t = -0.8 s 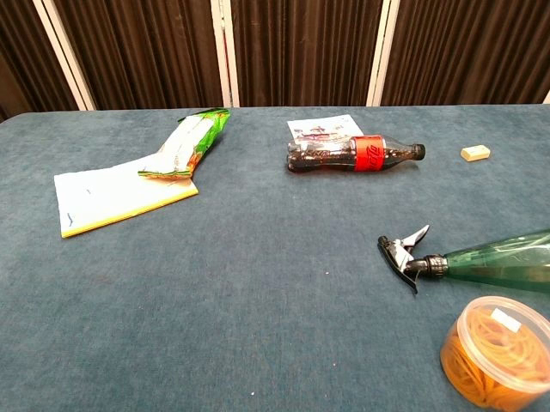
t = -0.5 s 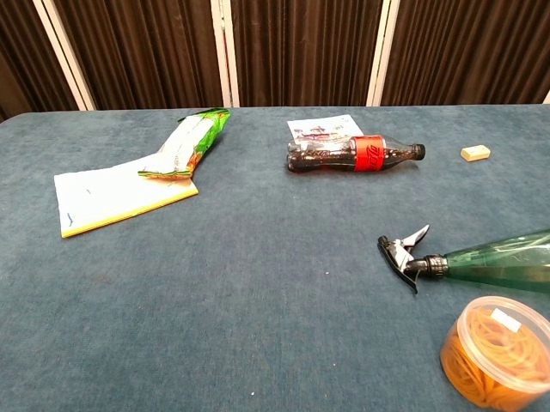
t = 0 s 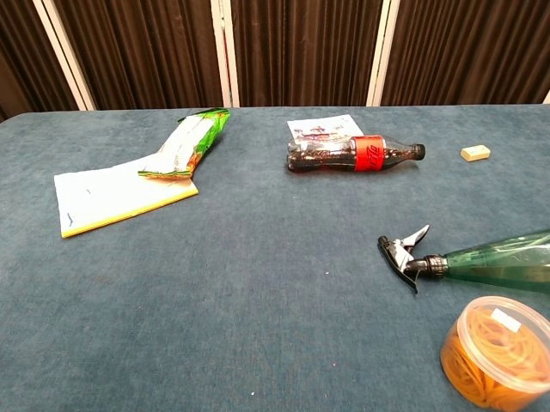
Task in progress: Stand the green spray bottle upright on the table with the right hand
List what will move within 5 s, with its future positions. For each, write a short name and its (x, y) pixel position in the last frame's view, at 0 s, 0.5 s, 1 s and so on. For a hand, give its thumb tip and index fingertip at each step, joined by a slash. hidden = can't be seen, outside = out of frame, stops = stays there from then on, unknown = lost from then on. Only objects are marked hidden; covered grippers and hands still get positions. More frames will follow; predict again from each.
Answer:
green spray bottle: (498, 261) (498, 261) (500, 261) (506, 261) (502, 251) (471, 233) (408, 219) (379, 148) (376, 141) (381, 154) (390, 167)
right robot hand: outside outside (541, 299)/(454, 222) (547, 295)/(480, 239) (527, 274)/(473, 229) (483, 262)/(442, 213) (409, 273)/(376, 187) (368, 192)/(343, 126) (365, 154)/(351, 117) (373, 164)/(357, 127) (382, 179)/(363, 136)

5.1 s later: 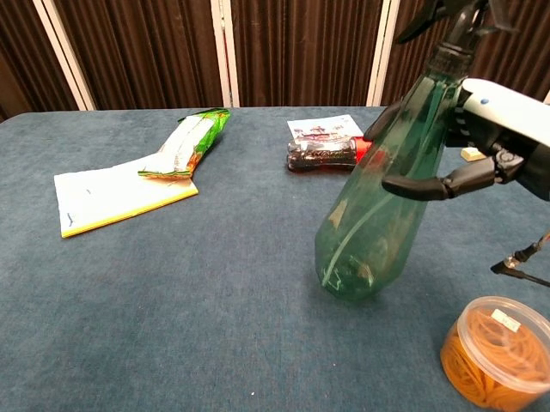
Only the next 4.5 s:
green spray bottle: (392, 170) (385, 185) (388, 191) (408, 197) (404, 197) (391, 194) (373, 188) (361, 184) stops
right robot hand: (383, 182)/(364, 138) (374, 207)/(357, 158) (373, 226)/(353, 158) (376, 253)/(349, 122) (372, 253)/(342, 121) (367, 248)/(333, 117) (373, 230)/(337, 102) (418, 215)/(380, 90) (445, 206)/(406, 82) outside

